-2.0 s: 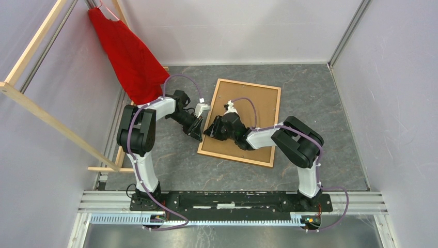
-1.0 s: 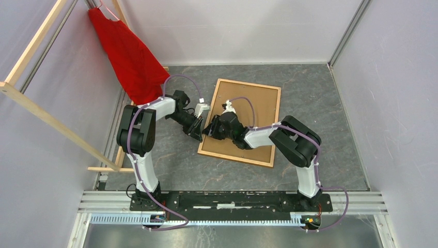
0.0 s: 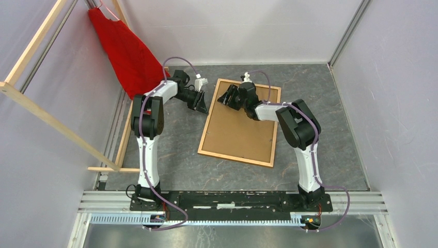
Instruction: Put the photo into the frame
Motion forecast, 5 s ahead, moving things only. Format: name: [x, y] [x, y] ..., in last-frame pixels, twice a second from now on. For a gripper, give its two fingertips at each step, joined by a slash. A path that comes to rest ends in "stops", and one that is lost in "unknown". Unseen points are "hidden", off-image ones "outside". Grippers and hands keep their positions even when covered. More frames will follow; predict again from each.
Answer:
robot's right gripper: [219, 100]/[226, 103] [215, 97]/[221, 100] [214, 94]/[220, 97] [218, 93]/[224, 95] [217, 93]/[223, 96] [216, 93]/[221, 95] [214, 92]/[219, 95] [217, 90]/[222, 93] [216, 92]/[221, 94] [213, 94]/[217, 96] [211, 92]/[217, 94]

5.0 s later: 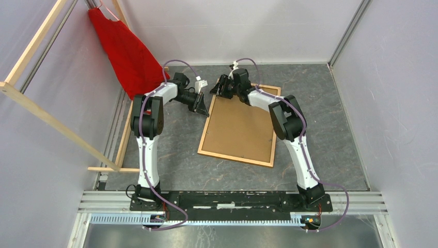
wooden picture frame: [242, 121] [242, 121] [242, 121] [242, 121] [241, 118] [247, 125] [251, 130] [251, 130] [251, 130] [245, 129] [227, 129]
robot's left gripper: [208, 116]/[209, 116] [195, 116]/[199, 118] [178, 127]/[183, 131] [176, 131]/[180, 135] [173, 133]/[177, 137] [172, 133]/[177, 137] [172, 133]/[177, 138] [171, 131]/[178, 137] [171, 131]/[178, 137] [173, 135]/[178, 144] [174, 121]/[176, 140]
robot's right gripper: [211, 92]/[217, 94] [208, 97]/[224, 98] [200, 113]/[215, 110] [206, 116]/[214, 114] [208, 116]/[210, 115] [218, 138]/[219, 136] [222, 151]/[236, 138] [229, 149]/[242, 140] [223, 158]/[231, 152] [228, 153]/[228, 153] [207, 146]/[207, 146]

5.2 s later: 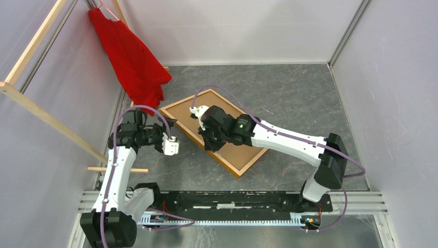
wooden picture frame: [220, 129] [219, 128] [216, 121] [216, 116] [217, 109] [242, 82] [252, 78] [243, 100] [237, 120] [237, 124] [237, 126]
robot's left gripper: [177, 121]/[175, 140] [188, 118]/[187, 123] [190, 113]/[189, 118] [191, 113]/[190, 117] [192, 102]/[189, 122] [177, 79]/[185, 101] [181, 92]/[189, 111] [185, 98]/[191, 115] [175, 114]/[187, 126] [173, 119]/[185, 129] [171, 117]/[184, 126]
robot's right gripper: [207, 146]/[207, 146] [207, 141]/[208, 139] [218, 136]/[227, 123] [228, 139]/[234, 124] [232, 125]/[235, 120] [245, 93]/[250, 91] [264, 76]/[268, 77] [264, 113]/[266, 114] [261, 138]/[263, 139] [260, 141]/[267, 144] [271, 132]/[287, 135]

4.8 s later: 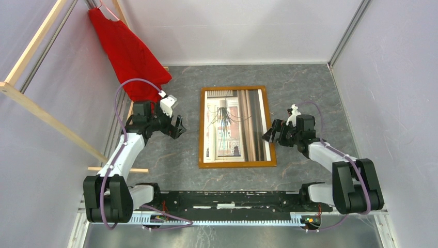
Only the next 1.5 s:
robot's left gripper: [172, 120]/[185, 129] [162, 115]/[178, 118] [160, 119]/[176, 120] [160, 113]/[177, 115]
robot's right gripper: [262, 137]/[276, 140] [297, 122]/[316, 128] [310, 130]/[329, 138] [301, 121]/[321, 125]

